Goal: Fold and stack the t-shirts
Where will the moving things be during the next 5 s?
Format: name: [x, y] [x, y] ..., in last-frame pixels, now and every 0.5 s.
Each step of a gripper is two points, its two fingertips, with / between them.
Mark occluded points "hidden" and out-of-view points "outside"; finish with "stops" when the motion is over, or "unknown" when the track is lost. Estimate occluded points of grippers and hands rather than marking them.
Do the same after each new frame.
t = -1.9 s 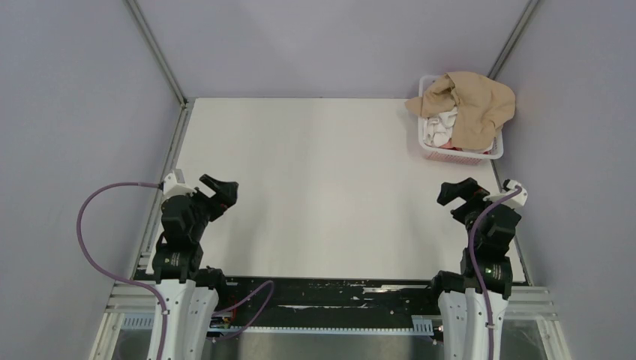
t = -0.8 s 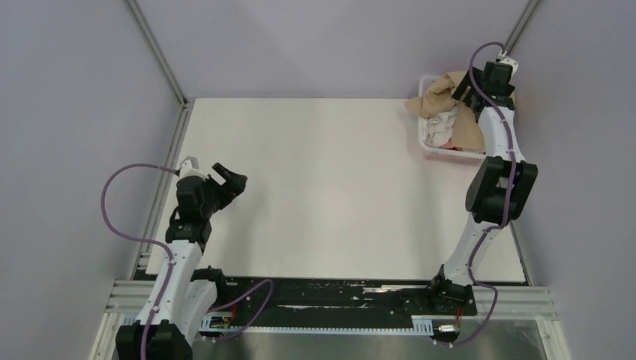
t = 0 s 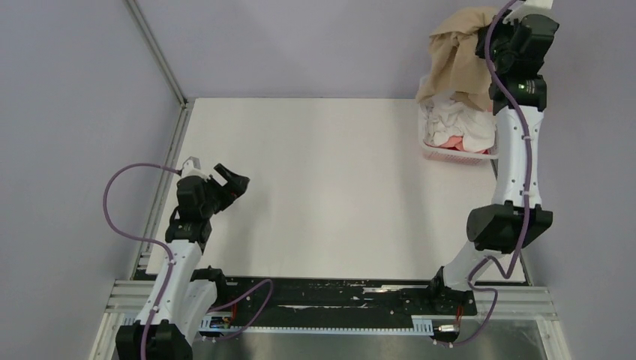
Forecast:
tan t-shirt: [463, 60] [297, 101] [334, 181] [343, 198] [343, 198] [344, 197] [335, 196] [327, 195] [325, 195] [321, 194] [320, 178]
robot's left gripper: [228, 193]/[246, 178] [217, 199]/[236, 183] [213, 214]/[232, 196] [266, 234]/[289, 227] [302, 243]/[328, 247] [309, 245]/[323, 247] [291, 239]/[291, 239] [272, 229]/[272, 229] [272, 231]/[272, 231] [266, 227]/[266, 227] [239, 175]/[239, 175]
robot's right gripper: [482, 31]/[483, 31] [351, 62]/[352, 60] [352, 181]/[366, 174] [379, 168]/[409, 172] [384, 192]/[414, 199] [387, 193]/[416, 201] [377, 211]/[405, 216] [352, 238]/[376, 234] [350, 240]/[365, 239] [362, 232]/[362, 232] [396, 157]/[397, 157]

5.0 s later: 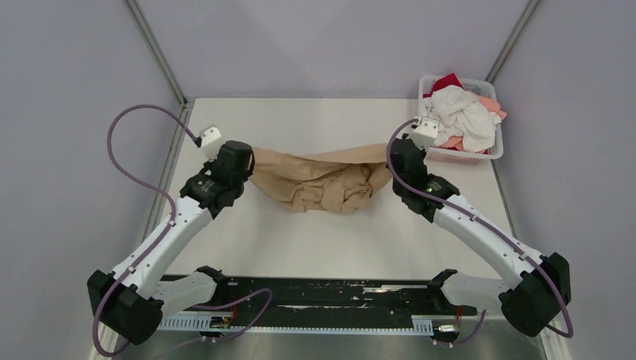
tan t-shirt: [320, 177] [311, 146] [314, 166] [310, 208] [325, 211] [326, 209] [326, 209] [320, 186] [312, 166] stops
robot's left gripper: [236, 168]/[236, 168] [188, 114]/[188, 114] [85, 125]/[85, 125] [182, 64]/[182, 64] [247, 116]/[273, 116] [247, 137]/[274, 132] [261, 196]/[285, 189] [259, 167]/[280, 157] [253, 143]/[273, 132] [248, 200]/[275, 191] [237, 250]/[257, 238]
robot's right gripper: [400, 150]/[401, 150] [439, 88]/[440, 88] [519, 91]/[521, 91] [449, 84]/[450, 84] [401, 134]/[421, 140] [381, 135]/[409, 141] [372, 181]/[398, 188] [364, 154]/[388, 161] [364, 138]/[388, 144] [390, 163]/[417, 173] [391, 177]/[417, 189]

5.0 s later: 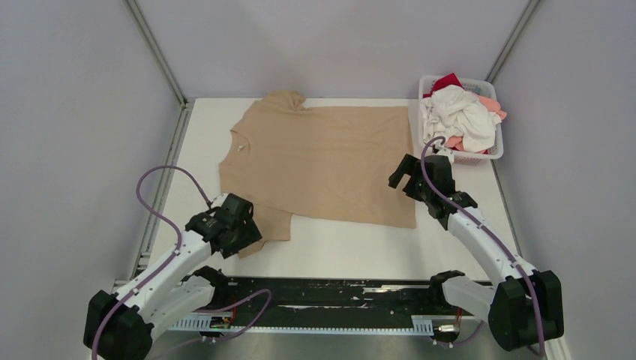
tan t-shirt: [312, 166] [312, 166] [312, 165] [312, 165] [315, 172] [319, 169] [320, 155] [317, 149] stops
robot's left gripper: [237, 250]/[257, 238] [242, 252]/[258, 244] [252, 238]/[252, 238] [251, 234]/[251, 234] [253, 245]/[253, 245] [270, 224]/[270, 224] [261, 163]/[261, 163] [252, 141]/[252, 141] [249, 135]/[265, 123] [250, 162]/[270, 147] [266, 167]/[283, 152]
robot's right gripper: [391, 178]/[417, 189] [394, 181]/[420, 193] [398, 208]/[424, 220] [401, 218]/[411, 223] [408, 225]/[409, 225] [405, 219]/[406, 219] [403, 178]/[404, 178] [405, 167]/[406, 167] [401, 155]/[412, 161] [369, 162]/[395, 169] [365, 177]/[390, 183]

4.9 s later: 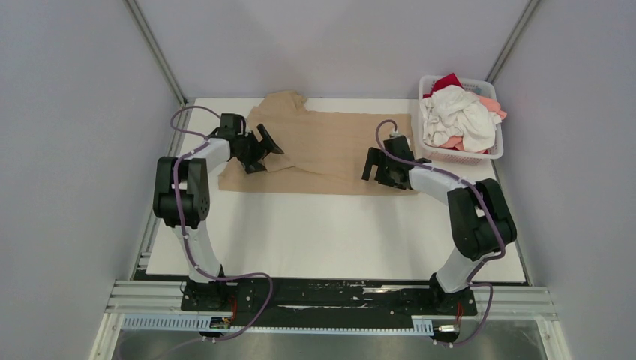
tan t-shirt: [317, 149] [318, 148] [318, 148] [318, 148] [318, 150] [321, 167] [320, 201] [318, 212] stops
robot's left gripper: [266, 167]/[282, 152] [272, 161]/[288, 145] [291, 122]/[305, 107] [272, 128]/[291, 116] [256, 175]/[277, 163] [252, 203]/[272, 188] [254, 244]/[272, 226] [241, 261]/[261, 241] [241, 190]/[265, 175] [254, 121]/[276, 113] [262, 136]/[283, 128]
robot's right gripper: [364, 176]/[390, 183] [366, 178]/[391, 183] [369, 176]/[394, 182] [371, 175]/[396, 182] [374, 175]/[400, 182] [376, 202]/[403, 208] [378, 235]/[405, 244] [388, 242]/[415, 257] [392, 185]/[419, 198] [395, 175]/[423, 187] [394, 175]/[422, 186]

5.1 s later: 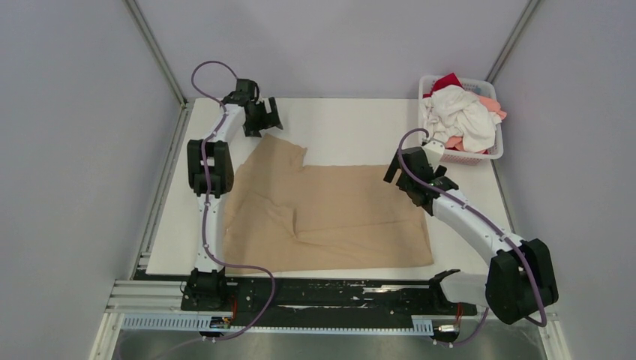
tan t-shirt: [318, 213] [318, 213] [318, 214] [318, 214] [318, 214] [318, 216] [319, 217] [322, 227] [322, 232] stops
robot's left gripper: [263, 136]/[284, 128] [274, 141]/[285, 140] [276, 141]/[276, 141] [277, 143]/[277, 143] [277, 142]/[277, 142] [276, 143]/[276, 143] [274, 156]/[274, 156] [265, 190]/[265, 190] [252, 195]/[252, 195] [240, 246]/[263, 234] [255, 221]/[278, 209]
robot's right gripper: [394, 174]/[422, 186] [395, 176]/[423, 188] [397, 163]/[423, 173] [395, 153]/[416, 160] [406, 168]/[421, 173] [412, 171]/[413, 171] [412, 177]/[413, 177] [413, 188]/[414, 189] [420, 194]/[420, 194] [414, 209]/[433, 216] [380, 200]/[409, 207]

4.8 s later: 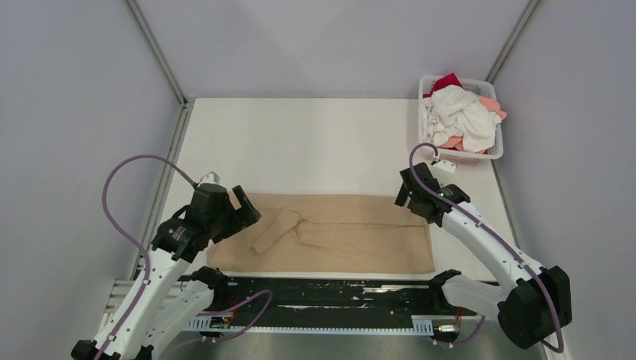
tan t-shirt: [322, 234] [322, 234] [322, 200] [309, 185] [302, 179] [302, 179] [302, 179] [302, 179] [304, 182] [304, 167] [303, 158]
robot's left gripper: [235, 229]/[260, 215] [268, 227]/[290, 214] [279, 163]/[297, 149] [295, 129]/[310, 118] [302, 120]/[314, 109] [282, 146]/[306, 143] [258, 243]/[279, 236] [276, 253]/[280, 252] [281, 264]/[281, 264] [291, 226]/[291, 226] [277, 172]/[277, 172]
robot's right gripper: [407, 201]/[437, 213] [363, 207]/[390, 212] [356, 204]/[382, 208] [297, 259]/[316, 248] [295, 250]/[316, 237] [332, 238]/[357, 235] [339, 250]/[356, 251] [339, 252]/[343, 252] [341, 263]/[342, 263] [329, 219]/[330, 219] [332, 167]/[333, 167]

